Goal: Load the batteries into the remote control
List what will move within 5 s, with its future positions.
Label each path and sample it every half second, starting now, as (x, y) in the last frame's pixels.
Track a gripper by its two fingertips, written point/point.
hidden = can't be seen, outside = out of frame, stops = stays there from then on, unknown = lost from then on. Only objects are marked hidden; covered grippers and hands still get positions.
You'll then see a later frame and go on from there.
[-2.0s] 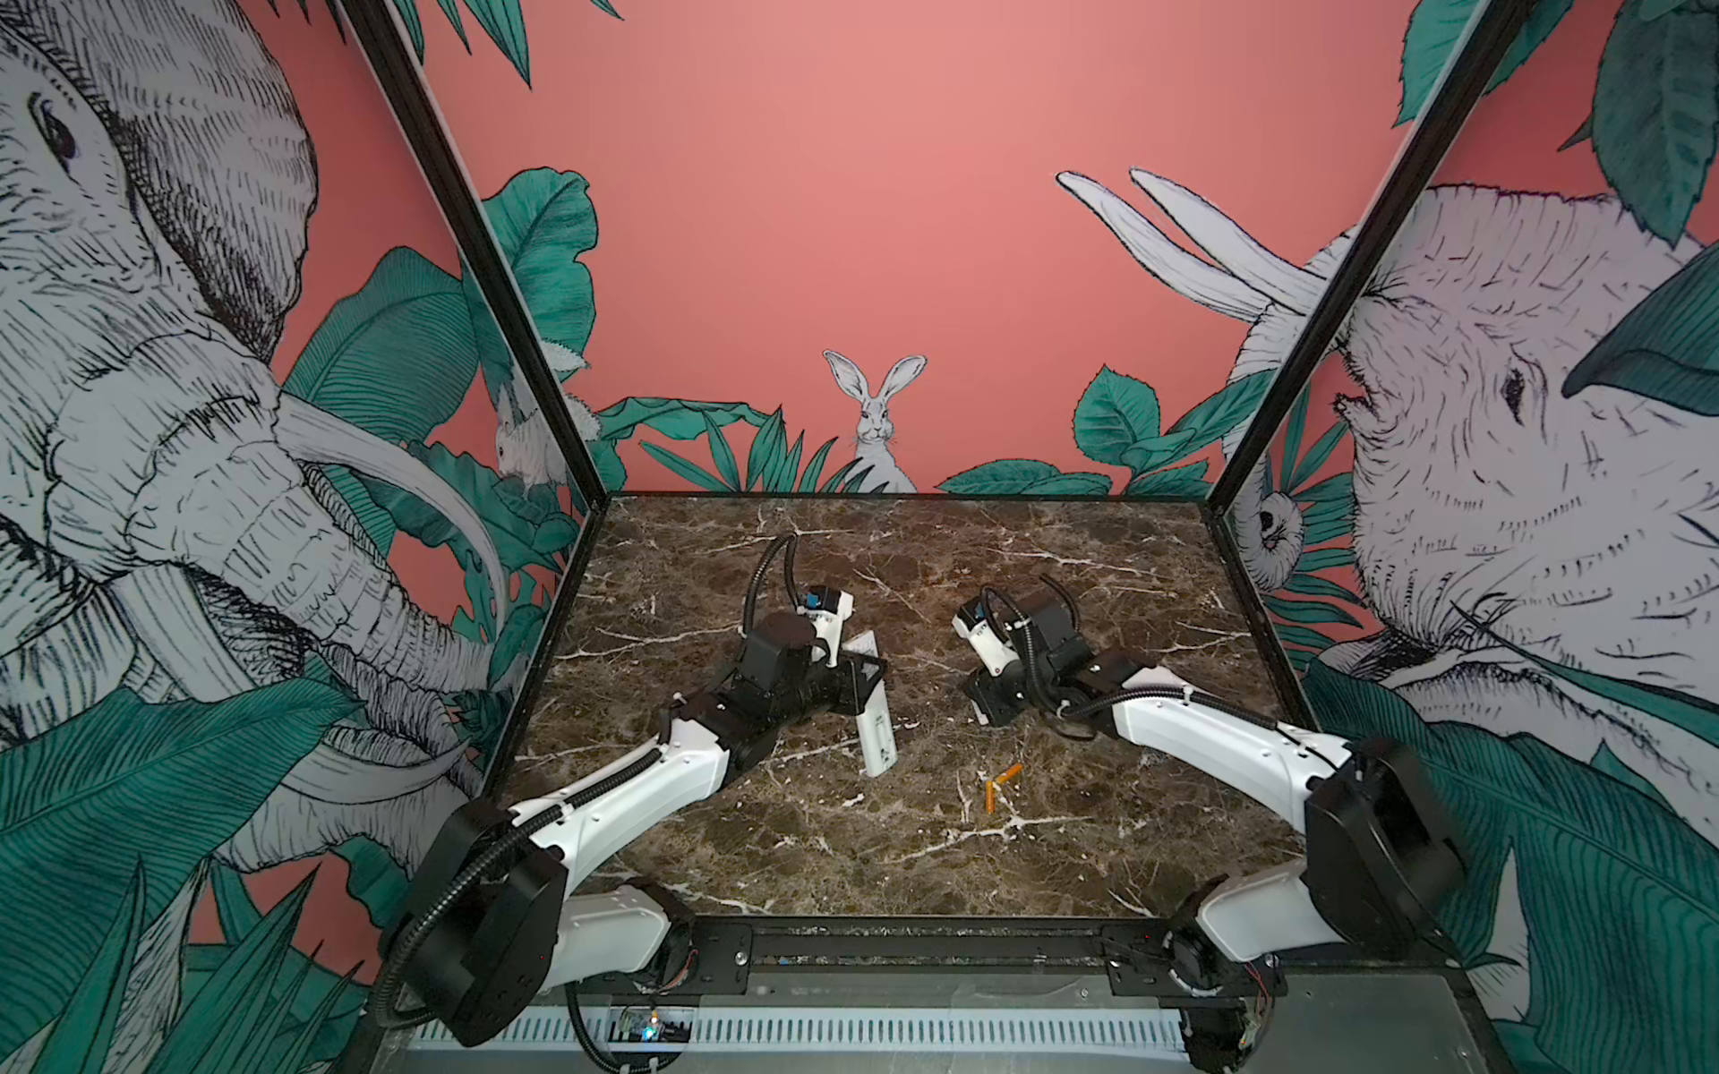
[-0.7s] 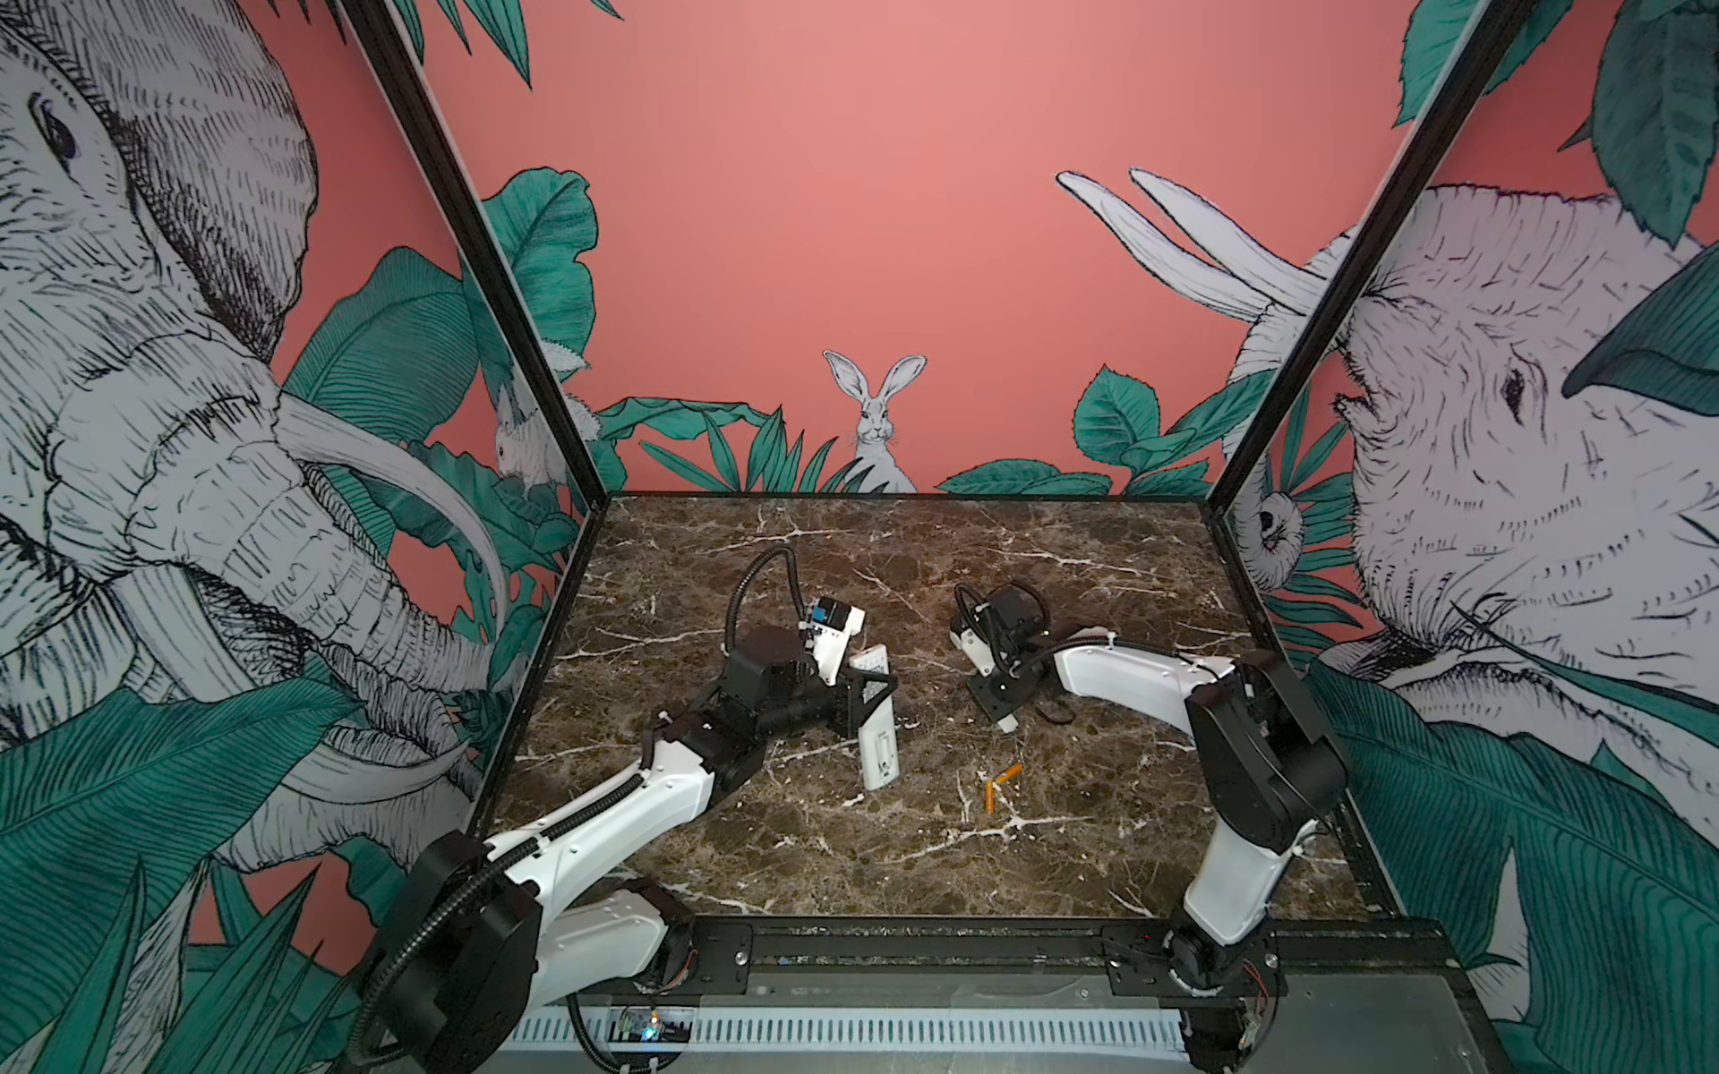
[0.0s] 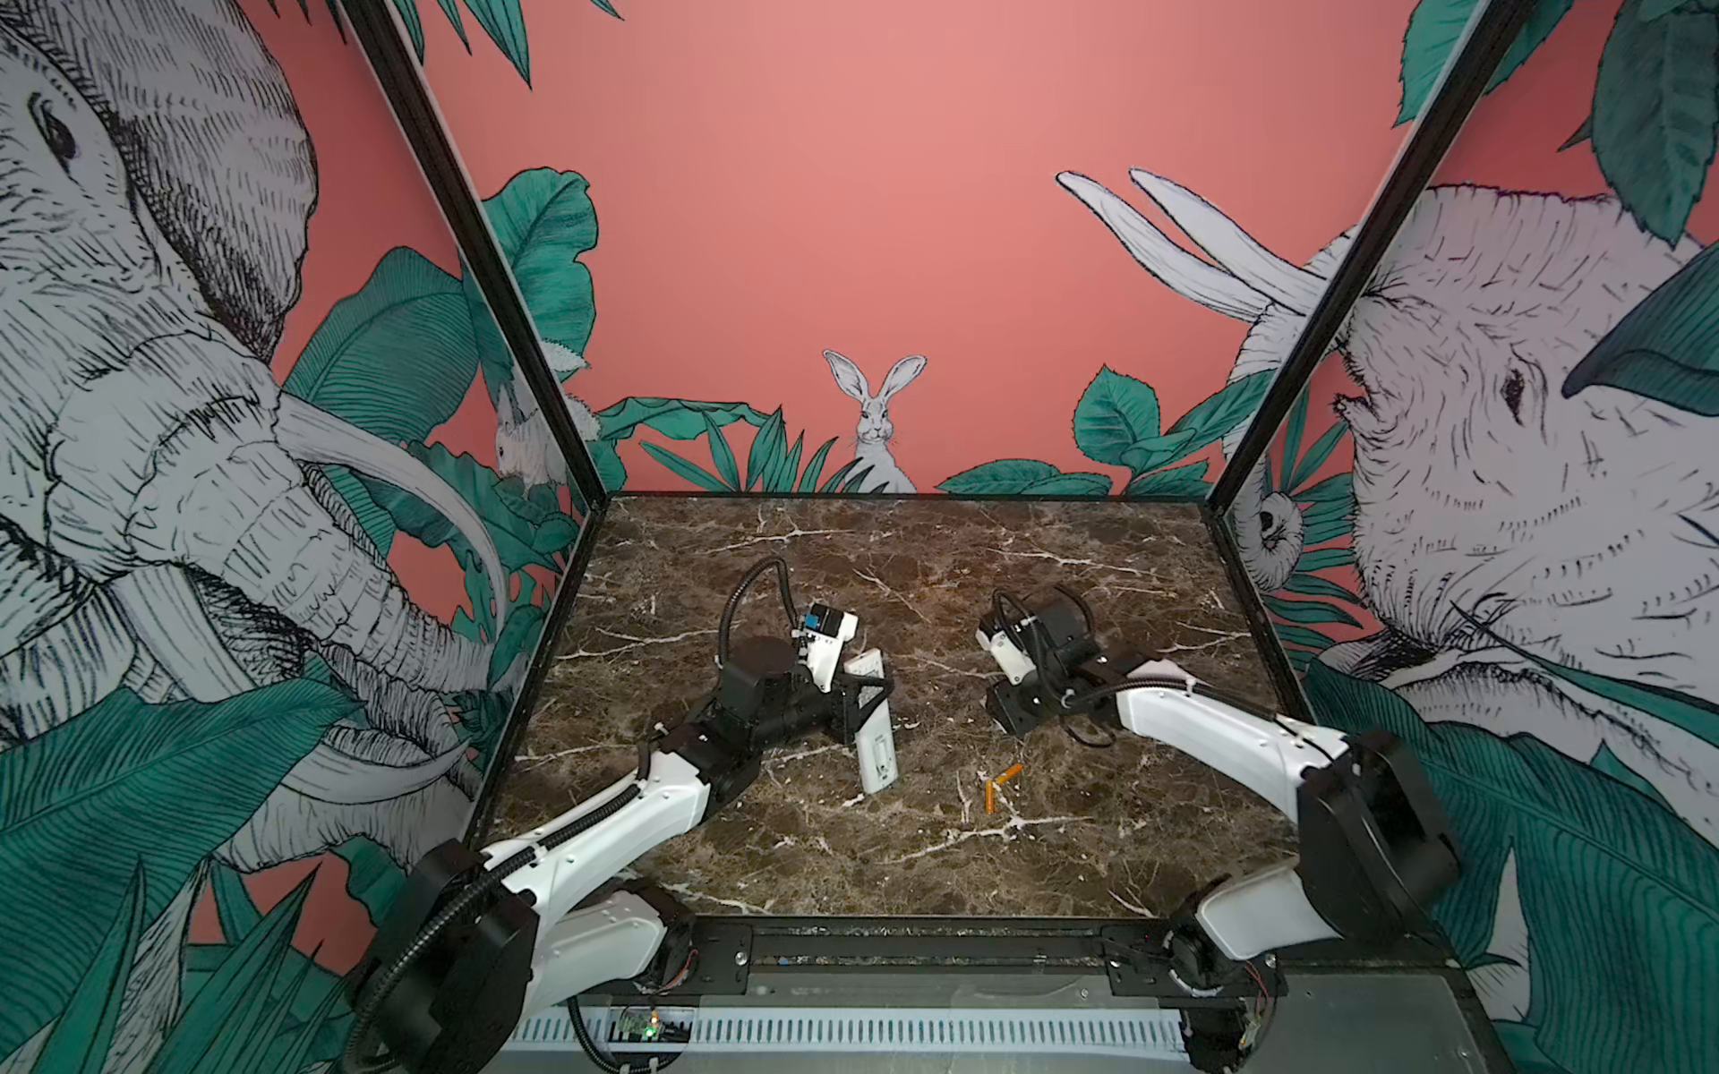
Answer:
right gripper: (994, 709)/(1018, 733) (1009, 736)/(1024, 758) (1007, 756)/(1021, 777) (1004, 764)/(1018, 785) (1003, 766)/(1018, 786) (1002, 768)/(1018, 787) (1001, 771)/(1017, 788) (998, 779)/(1015, 788) (999, 786)/(1017, 785) stops

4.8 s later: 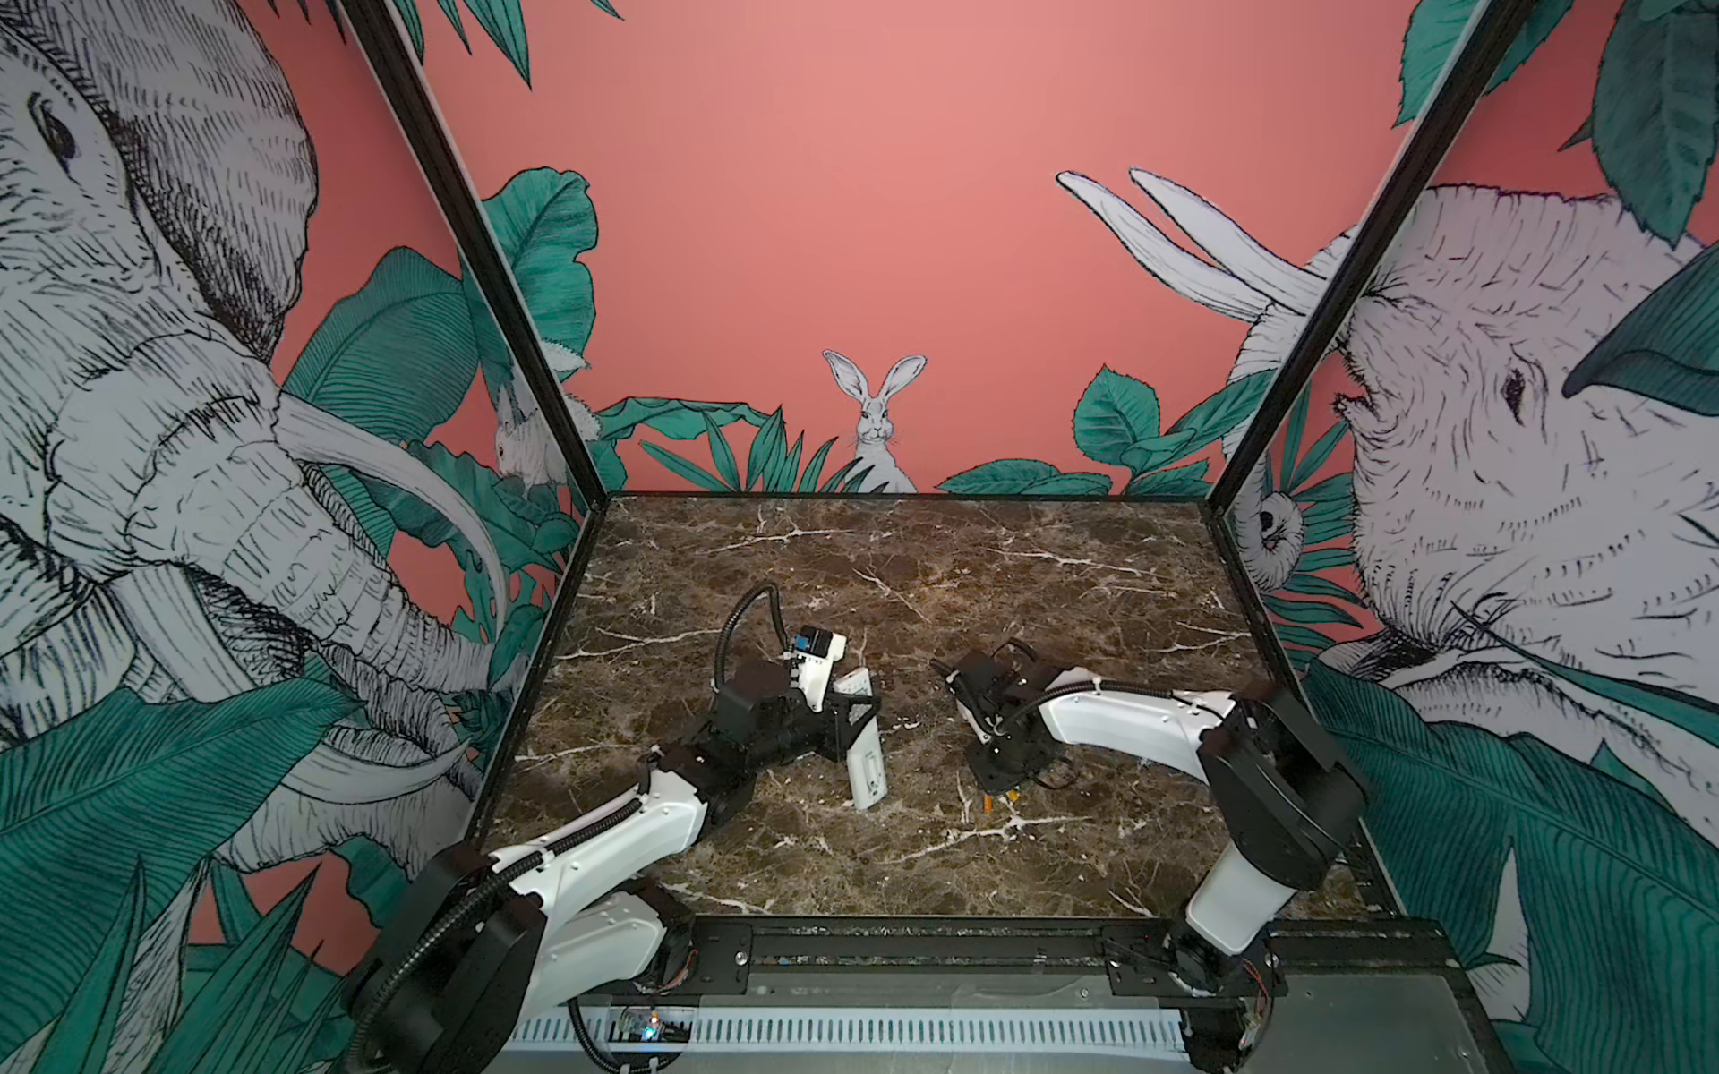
white remote control: (859, 738) (859, 738) (862, 736) (868, 728) (871, 721) (874, 715) stops
orange battery: (1013, 797) (1017, 802) hidden (959, 730) (921, 723) (903, 726) stops
left gripper: (878, 701)/(873, 717) (878, 699)/(873, 715) (878, 695)/(873, 712) (881, 687)/(876, 703) (878, 678)/(876, 694) (878, 672)/(875, 688) (875, 665)/(872, 681) stops
right gripper: (1002, 792)/(1018, 787) (1009, 799)/(1025, 791) (1010, 781)/(1026, 787) (956, 720)/(967, 738) (918, 712)/(928, 731) (898, 715)/(908, 734) (891, 717)/(902, 735) stops

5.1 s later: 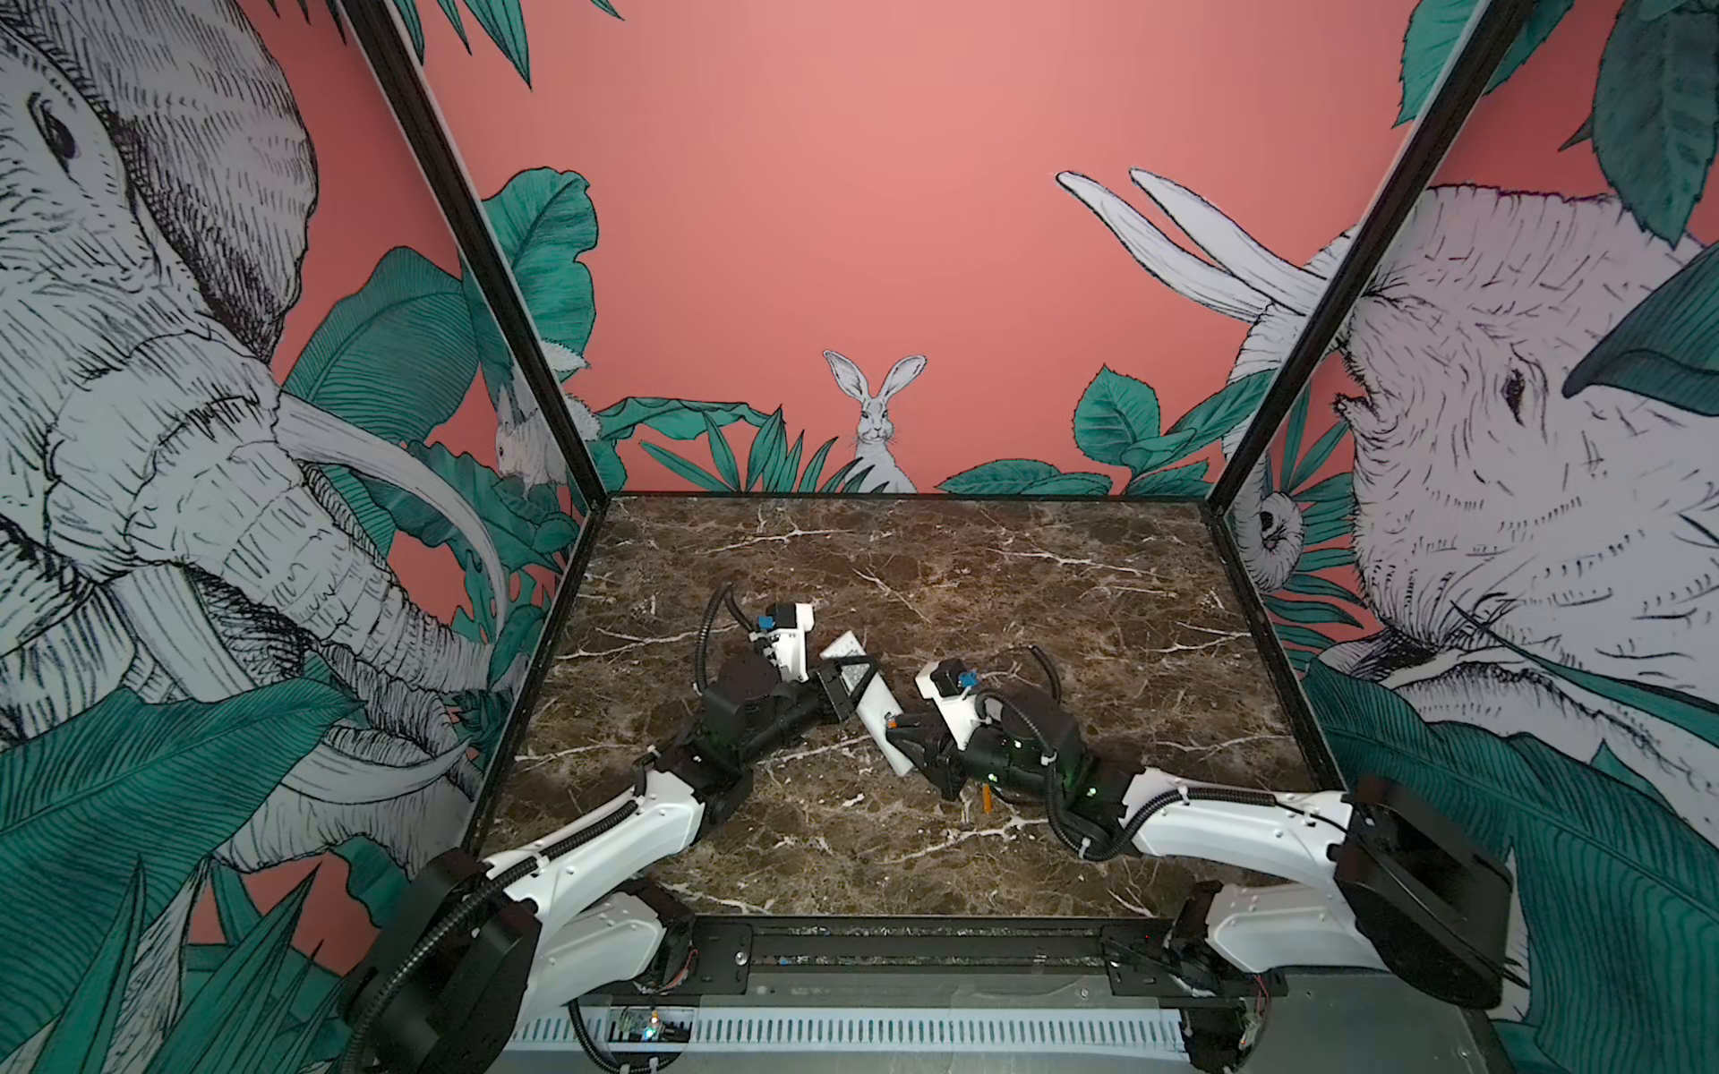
white remote control: (870, 703) (873, 703) (879, 717) (884, 736) (886, 747) stops
orange battery: (892, 725) (894, 728) (898, 744) (900, 770) (902, 787) (902, 789) hidden hidden hidden hidden hidden
left gripper: (873, 658)/(870, 674) (876, 658)/(873, 674) (884, 671)/(880, 687) (893, 690)/(888, 706) (900, 701)/(894, 717) stops
right gripper: (892, 717)/(892, 738) (911, 725)/(900, 749) (926, 742)/(920, 763) (933, 764)/(934, 779) (913, 779)/(916, 793) (902, 782)/(905, 795) (900, 784)/(903, 797) stops

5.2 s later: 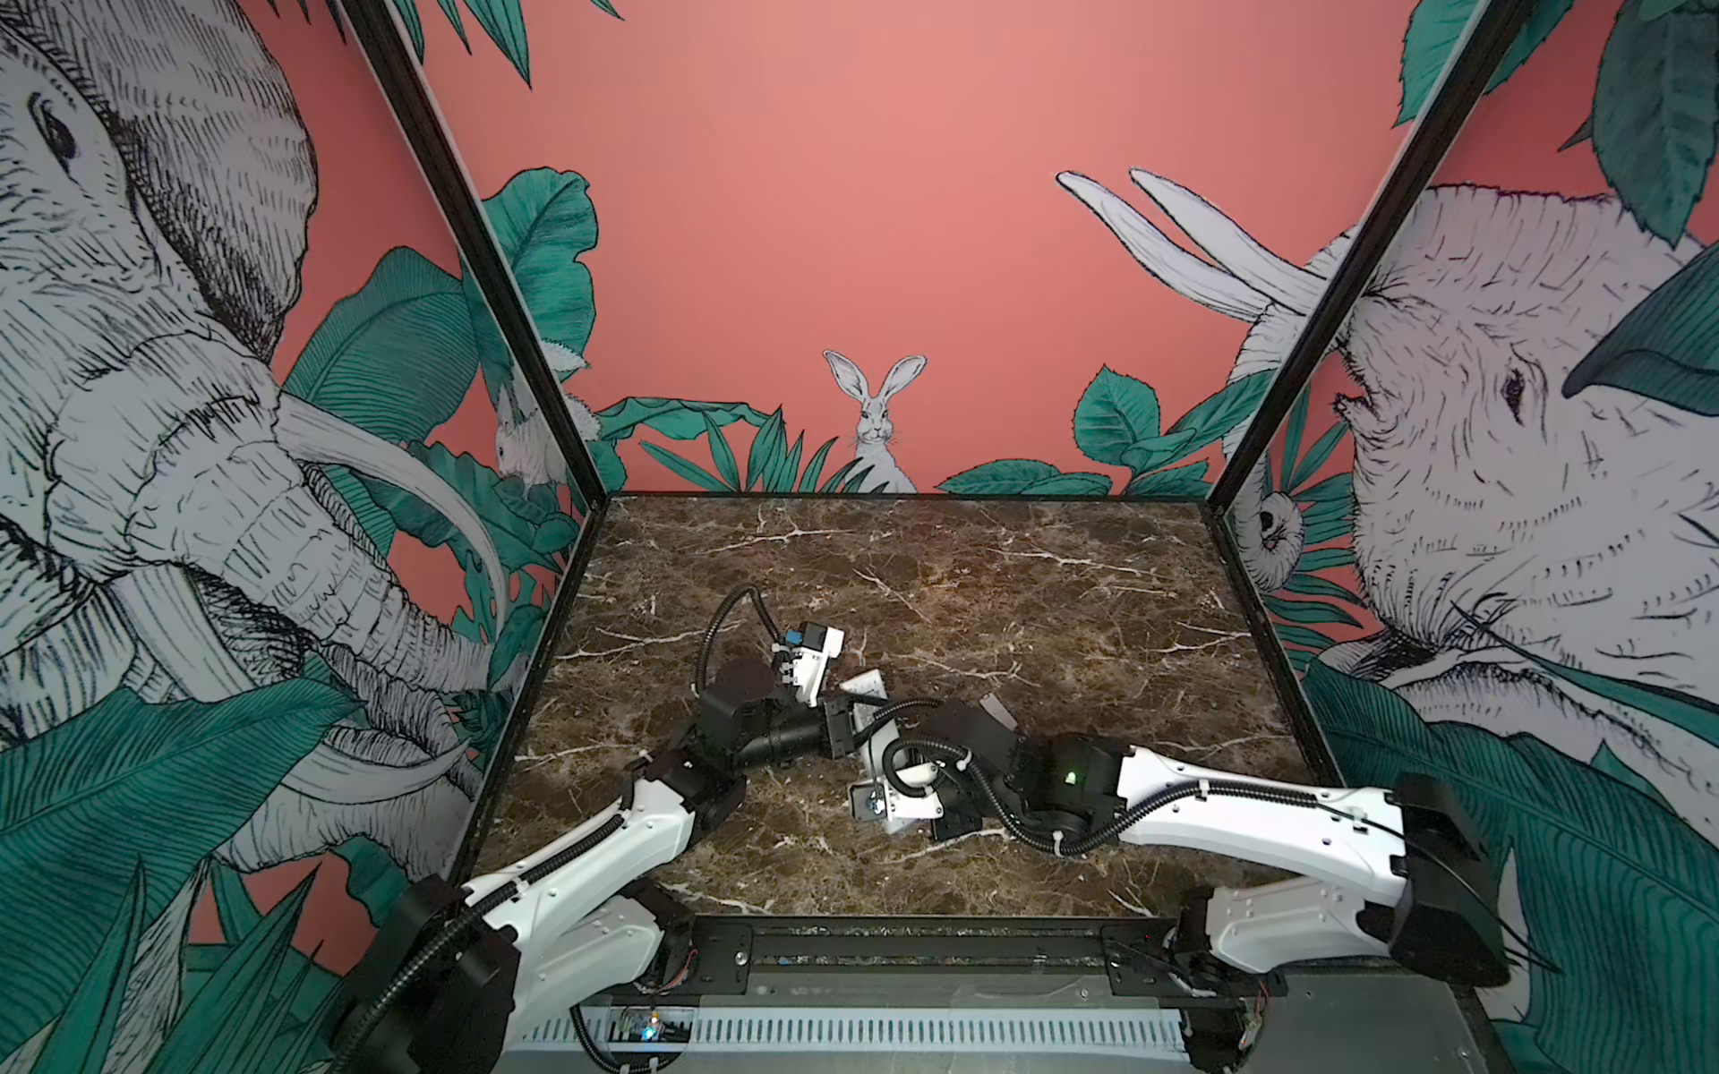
white remote control: (881, 752) (876, 749) (872, 750) (868, 752) (858, 753) stops
left gripper: (894, 706)/(889, 722) (889, 703)/(884, 720) (885, 704)/(880, 720) (881, 709)/(876, 725) (870, 710)/(864, 727) (862, 713)/(857, 729) stops
right gripper: (889, 792)/(892, 805) (889, 789)/(892, 803) (908, 782)/(912, 796) (938, 771)/(943, 787) (965, 759)/(980, 782) (981, 764)/(1004, 789) (983, 783)/(1007, 807) stops

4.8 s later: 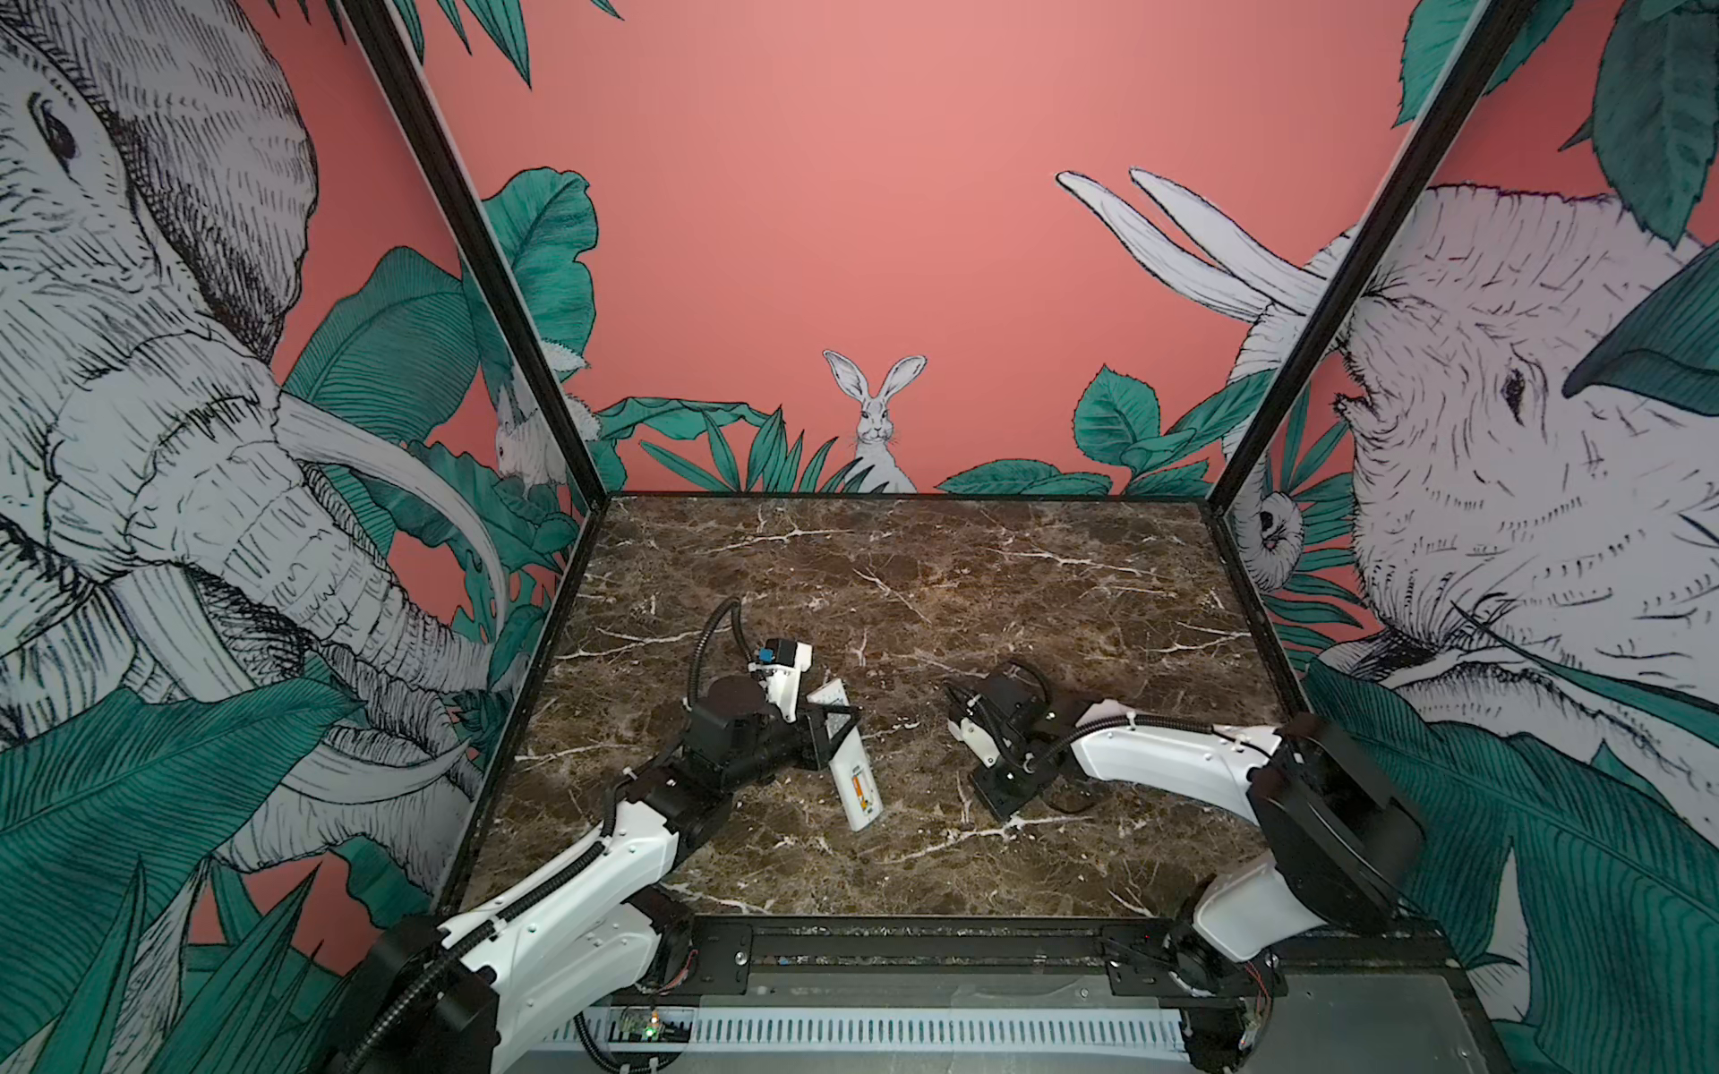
right gripper: (980, 792)/(1002, 816) (975, 800)/(994, 811) (975, 800)/(994, 811) (975, 800)/(994, 811) (976, 803)/(994, 810) (977, 803)/(994, 808) (978, 803)/(994, 808) (978, 803)/(994, 808) (963, 793)/(979, 794) (922, 773)/(936, 765) (895, 774)/(908, 765)

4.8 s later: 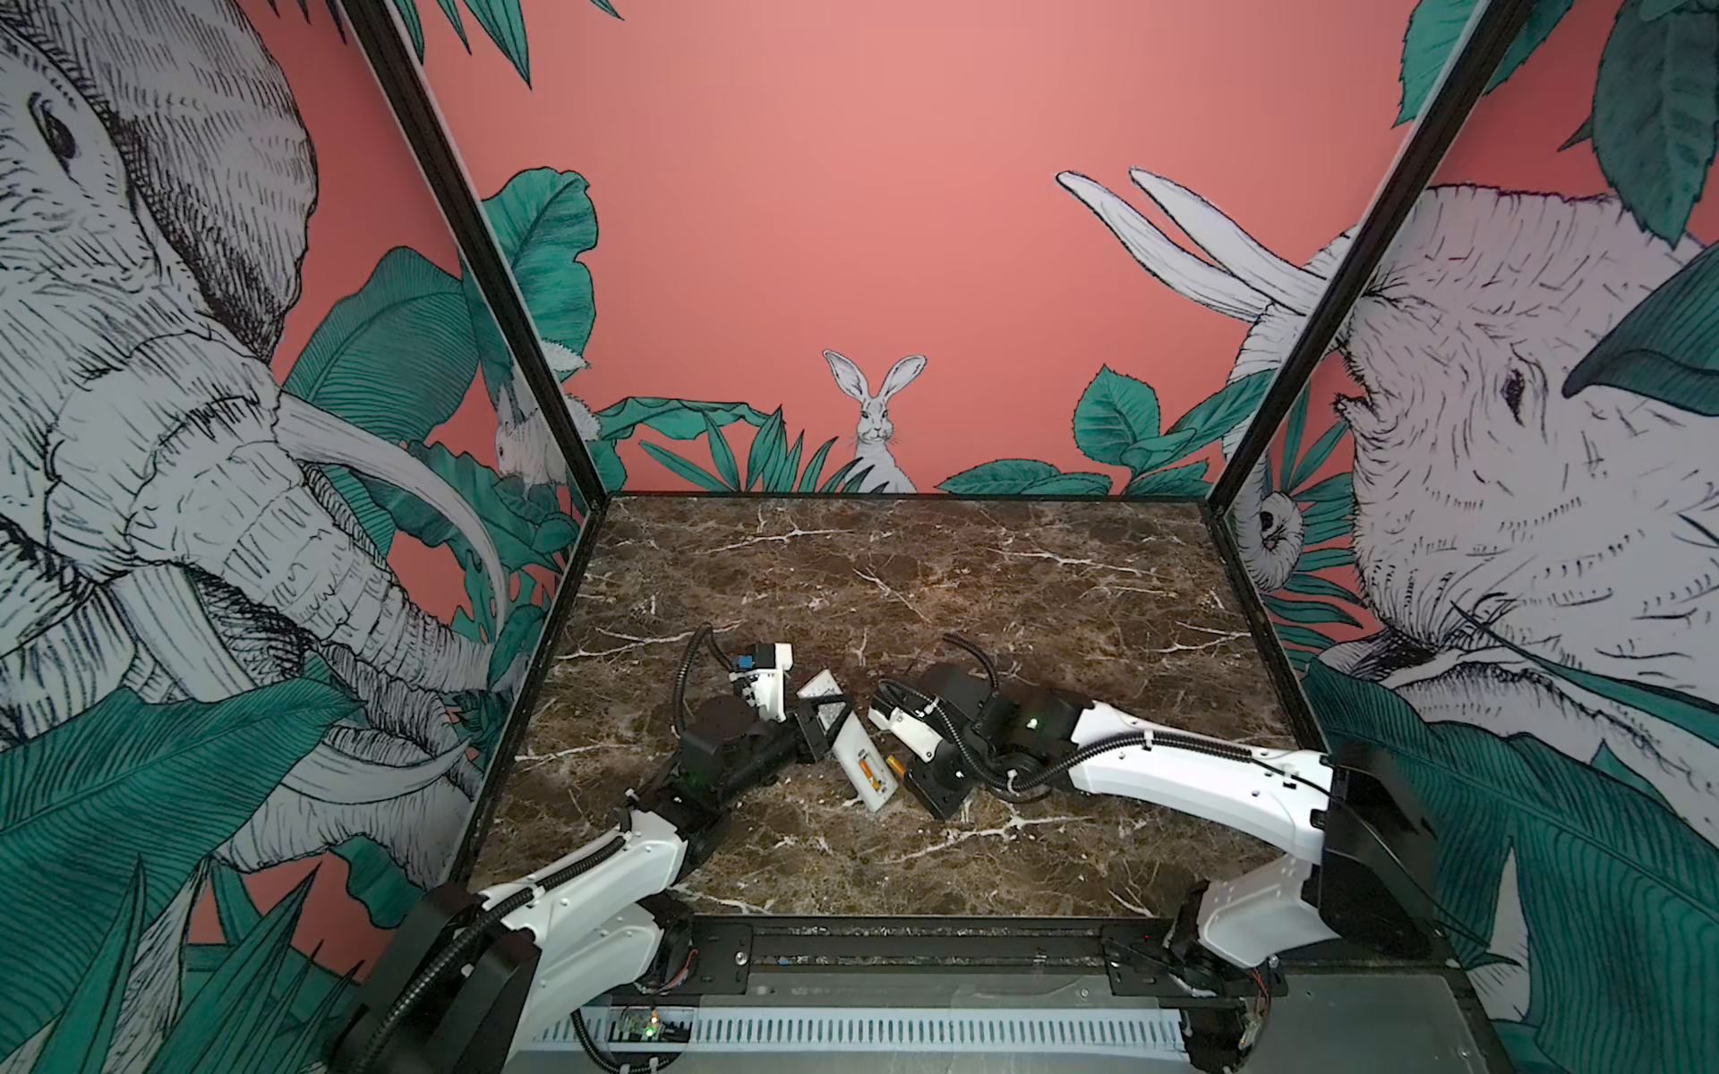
right gripper: (897, 773)/(911, 765) (890, 775)/(902, 765) (882, 776)/(894, 765) (878, 776)/(889, 765) (876, 774)/(887, 763) (879, 774)/(893, 763) (892, 775)/(906, 764) (903, 777)/(915, 769) (907, 781)/(913, 789) (894, 784)/(899, 795) (886, 787)/(892, 797)

